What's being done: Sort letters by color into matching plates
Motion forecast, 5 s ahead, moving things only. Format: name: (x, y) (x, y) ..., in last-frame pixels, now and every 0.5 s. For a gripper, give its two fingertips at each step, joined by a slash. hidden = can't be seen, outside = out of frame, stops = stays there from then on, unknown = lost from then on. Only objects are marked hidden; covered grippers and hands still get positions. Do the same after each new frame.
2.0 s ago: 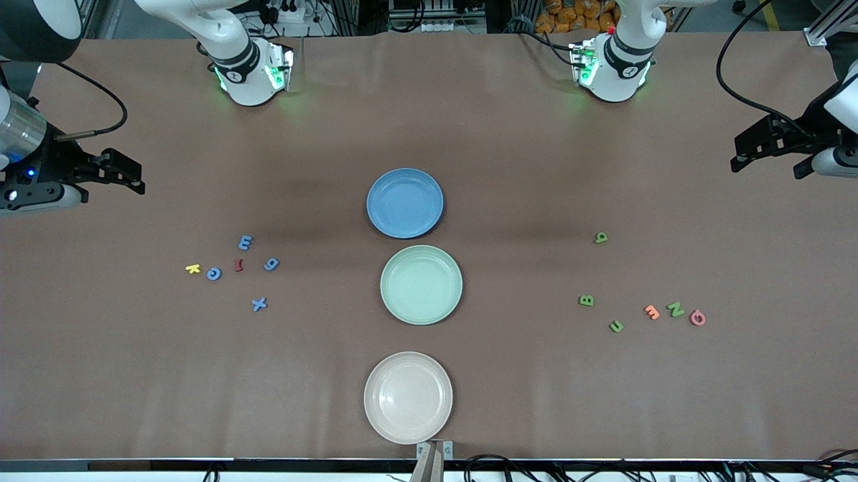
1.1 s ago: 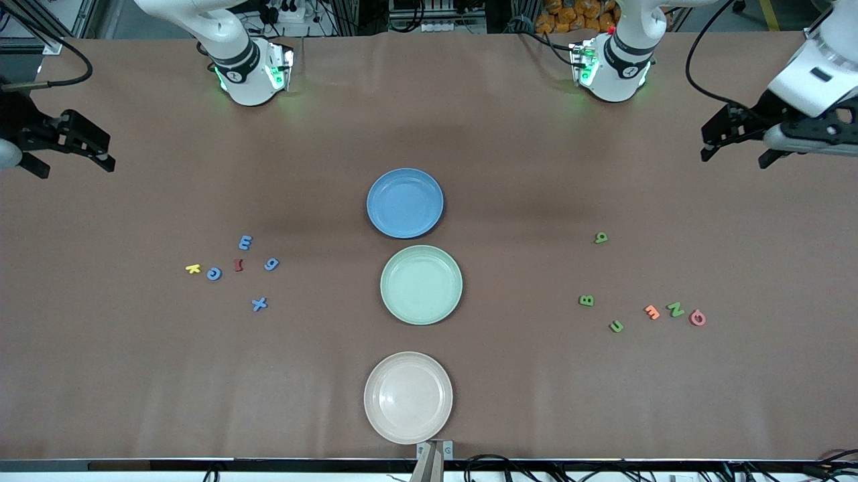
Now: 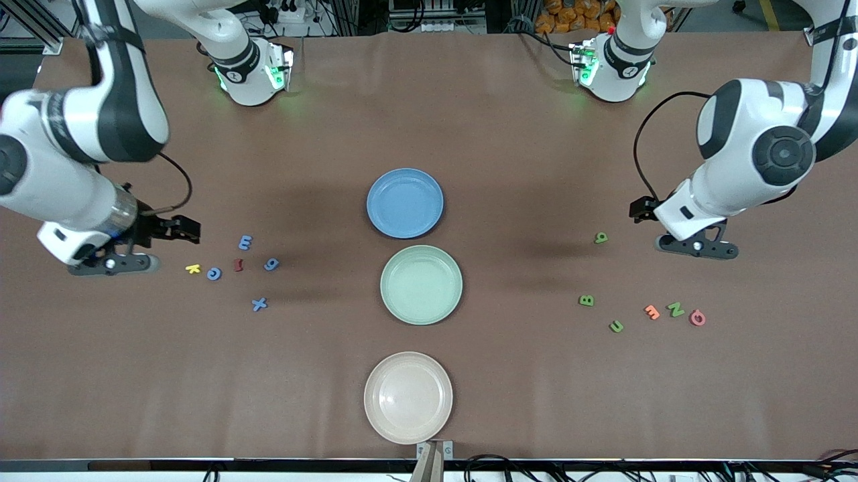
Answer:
robot's left gripper: (637, 220)/(681, 227) (643, 220)/(680, 247) (621, 221)/(653, 248) (609, 212)/(634, 240) (597, 221)/(617, 249) (600, 227)/(618, 256) (597, 227)/(614, 256) (592, 227)/(608, 256) (596, 236)/(605, 252) (598, 241)/(603, 250) (576, 250)/(583, 259)
robot's right gripper: (154, 244)/(198, 240) (198, 254)/(235, 250) (210, 245)/(239, 245) (233, 241)/(256, 243) (232, 244)/(253, 246) (241, 246)/(250, 247) (257, 243)/(266, 244) (310, 228)/(320, 229) (374, 197)/(384, 198) (396, 196)/(405, 197) (392, 203)/(414, 208)

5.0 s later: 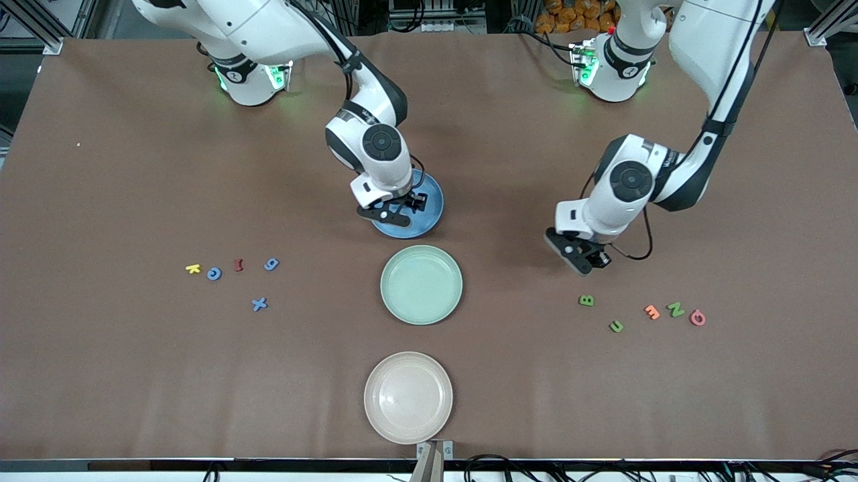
robot's left gripper: (571, 253)/(579, 261) (509, 278)/(520, 283) (449, 273)/(461, 277) (423, 275)/(434, 277) (414, 289)/(448, 286) (521, 325)/(558, 310) (563, 305)/(603, 306) (569, 298)/(606, 301) (562, 295)/(597, 299) (564, 296)/(599, 302) (570, 298)/(594, 303)
robot's right gripper: (389, 203)/(413, 209) (319, 227)/(353, 236) (258, 255)/(287, 265) (264, 254)/(288, 265) (259, 257)/(279, 267) (264, 261)/(273, 265) (290, 250)/(299, 253) (363, 214)/(372, 218) (410, 184)/(418, 187) (406, 189)/(415, 192) (395, 192)/(416, 200)

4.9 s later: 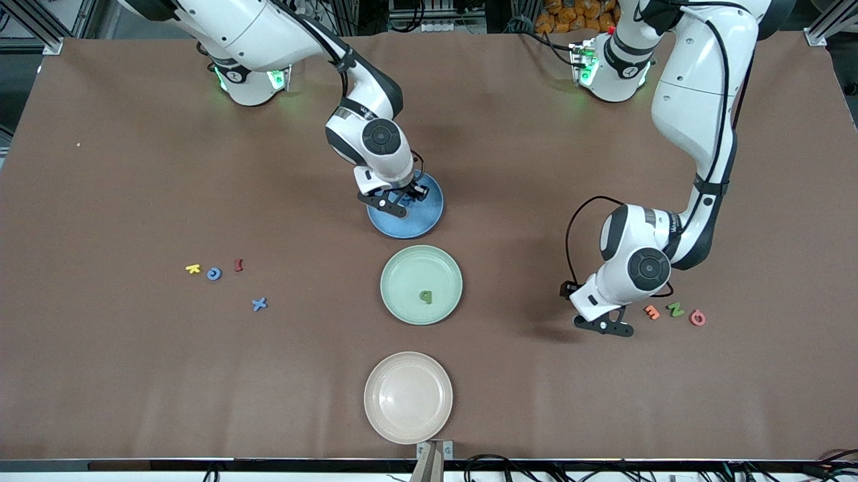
green letter B: hidden hidden hidden (495, 287) hidden hidden (416, 289) stops
robot's left gripper: (567, 297)/(598, 303) (576, 301)/(589, 303) (540, 301)/(554, 300) (476, 281)/(490, 278) (443, 271)/(456, 269) (414, 273)/(432, 271) (460, 299)/(497, 293) (561, 333)/(595, 318) (595, 336)/(621, 313) (600, 334)/(622, 315) (607, 329)/(616, 321)
robot's right gripper: (399, 192)/(414, 198) (380, 202)/(408, 214) (299, 249)/(327, 253) (244, 282)/(272, 275) (243, 302)/(269, 292) (243, 310)/(266, 302) (248, 309)/(270, 301) (254, 310)/(266, 306) (291, 282)/(303, 279) (363, 234)/(376, 234) (394, 198)/(407, 199)

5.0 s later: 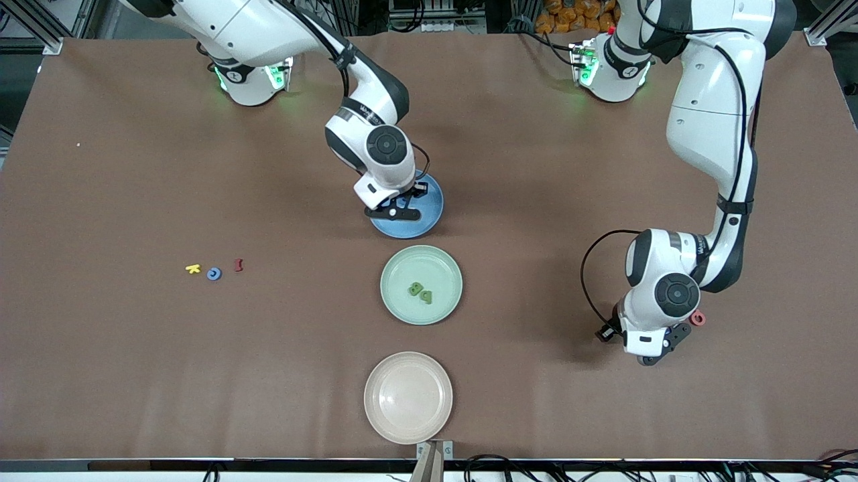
robot's left gripper: (607, 329)/(616, 321) (606, 331)/(613, 324) (578, 329)/(586, 323) (485, 301)/(494, 296) (429, 281)/(441, 277) (438, 297)/(471, 284) (560, 345)/(590, 324) (626, 328)/(659, 314) (653, 312)/(687, 302) (676, 307)/(710, 297) (663, 309)/(697, 301)
robot's right gripper: (395, 196)/(407, 197) (400, 192)/(412, 192) (403, 193)/(415, 194) (400, 194)/(415, 195) (389, 197)/(418, 200) (359, 216)/(388, 219) (306, 244)/(336, 245) (233, 270)/(265, 263) (201, 284)/(229, 268) (199, 283)/(221, 264) (202, 282)/(222, 263)

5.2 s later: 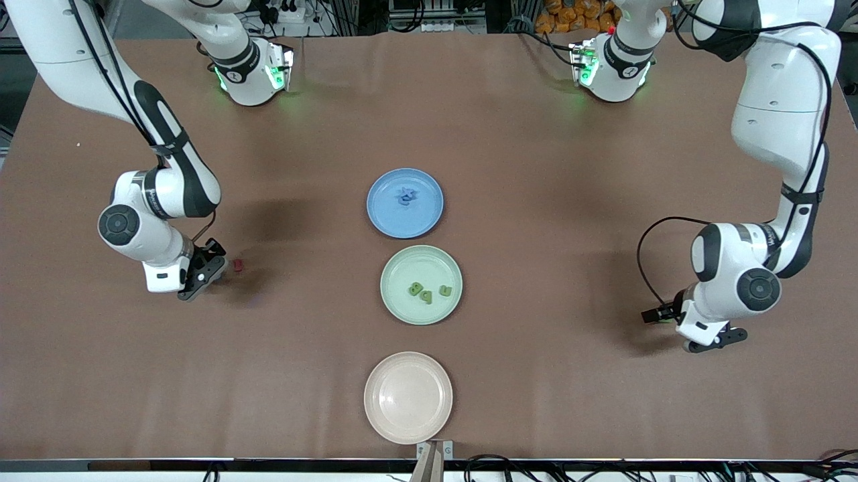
green letter N: hidden hidden hidden hidden hidden hidden (653, 326) (615, 323) (578, 320) (504, 301) (455, 289)
robot's left gripper: (652, 317)/(686, 307) (644, 323)/(678, 313) (645, 327)/(680, 322) (648, 319)/(683, 317) (647, 317)/(674, 315) (652, 319)/(668, 318) (660, 326)/(663, 325) (650, 330)/(654, 329) (570, 320)/(574, 319) (493, 300)/(497, 298) (433, 283)/(437, 282)
robot's right gripper: (202, 282)/(221, 264) (206, 284)/(223, 268) (208, 283)/(218, 273) (206, 284)/(216, 274) (207, 284)/(217, 275) (235, 279)/(246, 271) (266, 271)/(278, 265) (297, 260)/(309, 256) (324, 248)/(337, 245) (354, 230)/(367, 228) (383, 210)/(396, 208)

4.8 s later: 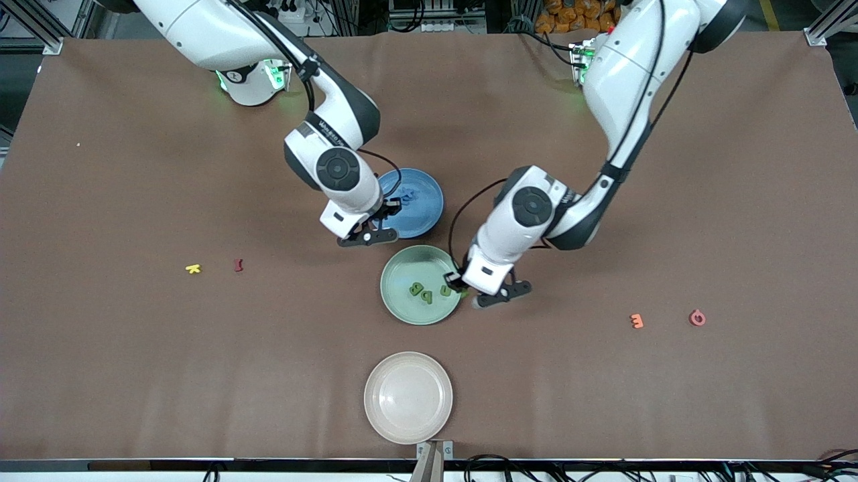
green letter N: (463, 291) (446, 287) (432, 284) stops
robot's left gripper: (457, 290)/(461, 289) (429, 285)/(438, 283) (471, 308)/(502, 296) (548, 304)/(581, 293) (589, 265)/(626, 257) (628, 235)/(672, 232) (670, 222)/(720, 219) (690, 230)/(741, 227) (694, 218)/(749, 218) (711, 201)/(767, 201) (711, 199)/(768, 200)
robot's right gripper: (370, 218)/(383, 216) (393, 200)/(405, 199) (397, 194)/(409, 193) (400, 195)/(412, 195) (399, 196)/(411, 195) (389, 198)/(417, 197) (379, 204)/(415, 204) (350, 213)/(389, 208) (278, 230)/(319, 223) (186, 241)/(231, 232) (93, 216)/(147, 212)

